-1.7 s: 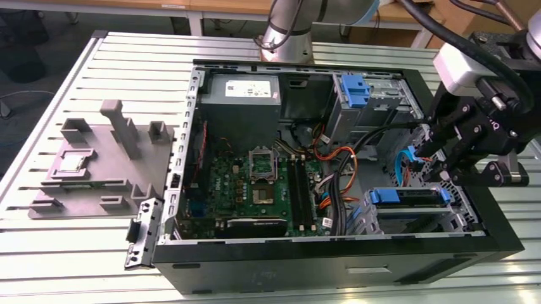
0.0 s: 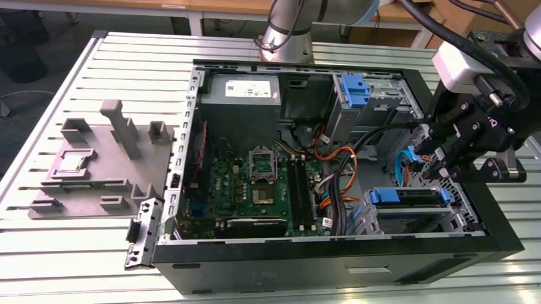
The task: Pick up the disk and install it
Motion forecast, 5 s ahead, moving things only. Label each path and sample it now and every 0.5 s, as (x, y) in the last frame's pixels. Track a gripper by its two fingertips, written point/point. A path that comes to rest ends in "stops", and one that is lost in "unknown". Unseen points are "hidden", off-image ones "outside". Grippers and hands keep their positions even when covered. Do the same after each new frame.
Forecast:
gripper: (421, 153)/(429, 175) (423, 154)/(431, 176) (420, 155)/(428, 176) (418, 155)/(426, 176) (418, 156)/(425, 177) (417, 157)/(425, 178) (417, 157)/(424, 178) (417, 157)/(424, 178) (419, 166)/(421, 170) stops

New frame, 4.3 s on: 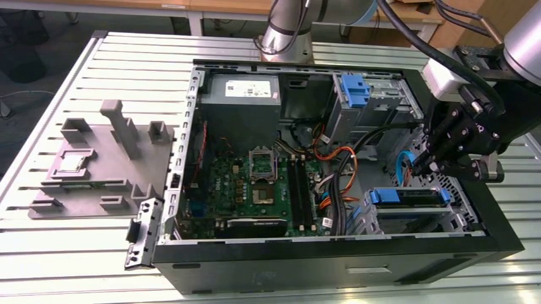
gripper: (419, 166)/(421, 170) (419, 166)/(421, 170) (419, 167)/(421, 171) (419, 167)/(420, 171) (420, 168)/(421, 172) (421, 169)/(422, 173) (421, 170)/(423, 174) (422, 173)/(423, 177) (423, 175)/(424, 179) stops

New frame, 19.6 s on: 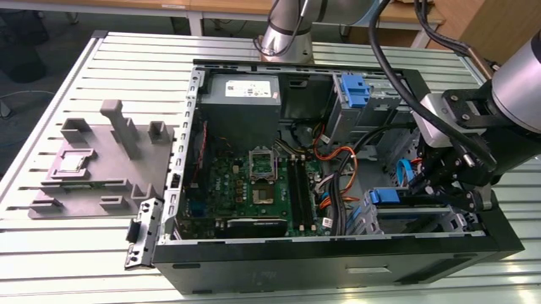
gripper: (416, 186)/(417, 190) (416, 186)/(417, 190) (415, 187)/(417, 191) (415, 187)/(416, 191) (414, 184)/(417, 193) (415, 183)/(418, 193) (420, 178)/(423, 187) (422, 175)/(426, 185) (426, 175)/(430, 185) stops

